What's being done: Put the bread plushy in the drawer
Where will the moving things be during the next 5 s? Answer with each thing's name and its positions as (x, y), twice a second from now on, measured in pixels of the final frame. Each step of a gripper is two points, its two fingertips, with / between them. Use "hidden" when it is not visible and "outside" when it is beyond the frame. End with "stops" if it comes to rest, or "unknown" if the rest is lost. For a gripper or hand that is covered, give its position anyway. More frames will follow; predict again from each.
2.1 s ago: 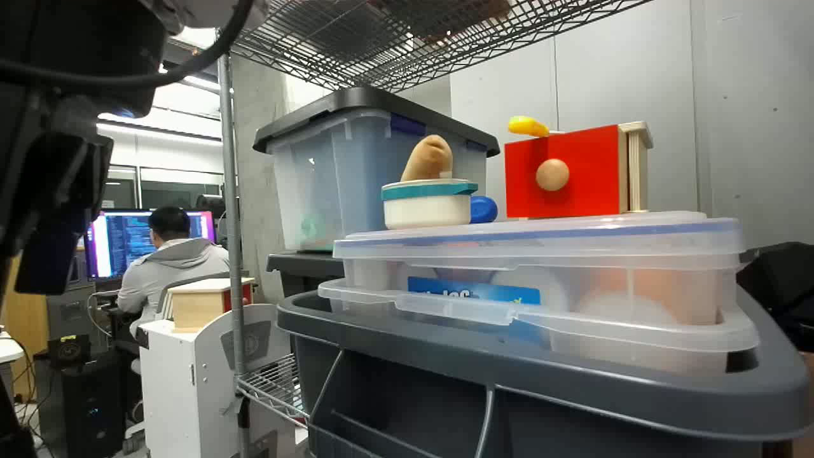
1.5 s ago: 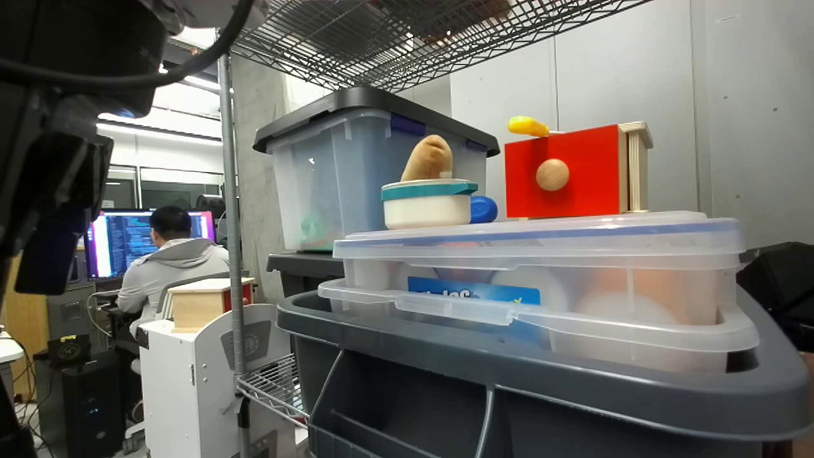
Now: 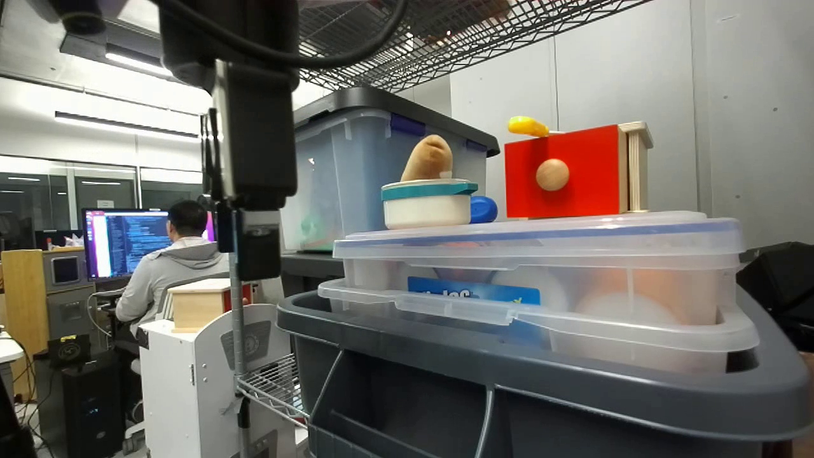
bread plushy: (424, 174) (424, 174) (424, 174) (424, 174) (424, 174) (424, 174) (424, 174) (424, 174) (429, 172) (450, 161) (464, 157)
white pot with teal rim: (427, 205) (427, 205) (427, 205) (427, 205) (427, 205) (427, 205) (427, 205) (427, 205) (429, 205) (439, 204) (446, 203)
gripper: (258, 279)/(234, 254) (340, 221)/(293, 213) (417, 166)/(358, 170) (438, 164)/(383, 169) (445, 147)/(391, 153) (448, 145)/(395, 151) (443, 152)/(404, 157) (428, 159)/(419, 160) (425, 158)/(422, 158) (454, 137)/(450, 138) (481, 130)/(478, 131)

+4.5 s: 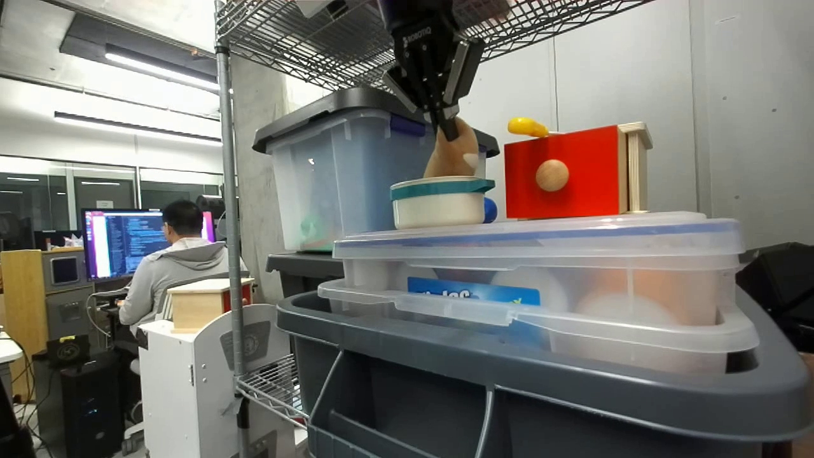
bread plushy: (449, 162) (463, 157) (477, 153) (490, 139) (503, 119) (516, 100) (535, 73) (557, 44) (572, 50) (588, 57) (604, 62)
gripper: (450, 140)/(447, 140) (480, 128)/(477, 128) (491, 140)/(487, 140) (485, 102)/(481, 103) (493, 76)/(489, 77) (517, 64)/(513, 66) (526, 56)/(521, 58) outside (571, 2)/(565, 4) (604, 37)/(598, 39) (613, 30)/(607, 33)

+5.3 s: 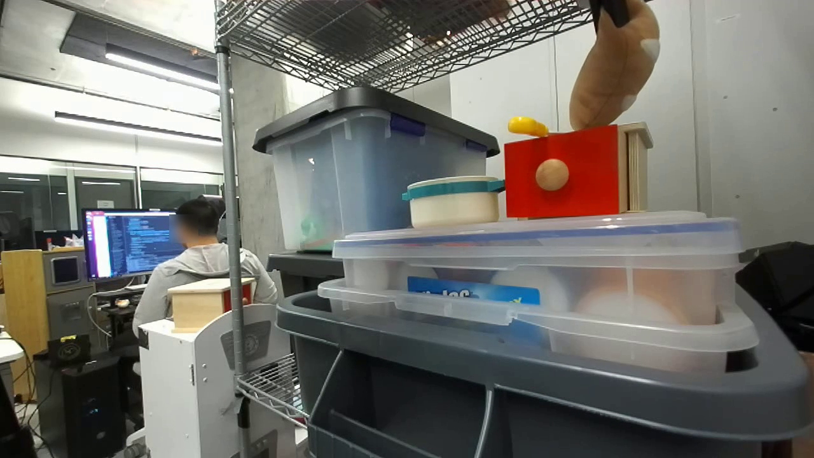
bread plushy: (614, 65) (616, 72) (616, 87) (617, 91) (619, 86) (612, 83) (595, 79) (577, 75) (570, 96) (572, 104) (578, 111)
toy knife with yellow handle: (534, 129) (534, 128) (535, 127) (517, 166) (483, 216) stops
gripper: (619, 30)/(613, 33) (621, 38)/(615, 40) (625, 61)/(618, 62) (637, 67)/(631, 69) (637, 58)/(631, 60) (624, 52)/(618, 54) (578, 40)/(574, 42) (571, 32)/(567, 34) (571, 71)/(566, 73) (578, 82)/(573, 83) (590, 83)/(585, 85)

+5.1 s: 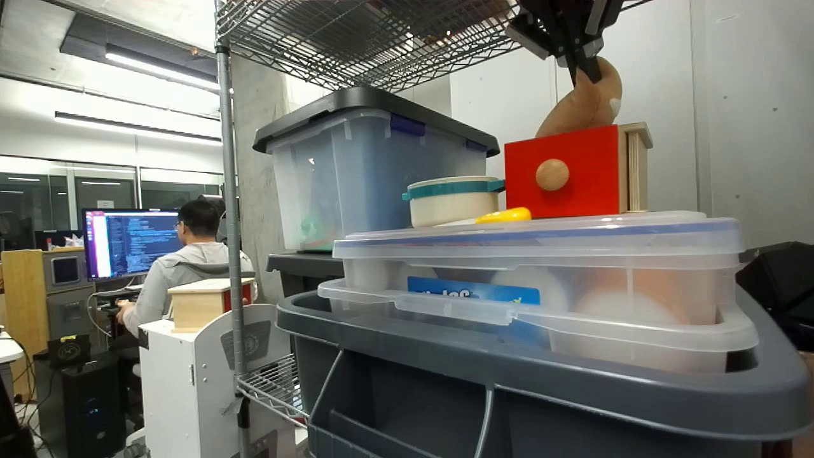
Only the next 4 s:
gripper: (593, 85)/(588, 87) (604, 95)/(600, 96) (613, 81)/(581, 94) (633, 56)/(560, 89) (627, 52)/(551, 88) (592, 3)/(513, 53) (488, 14)/(417, 71) outside/(223, 64) outside/(158, 71)

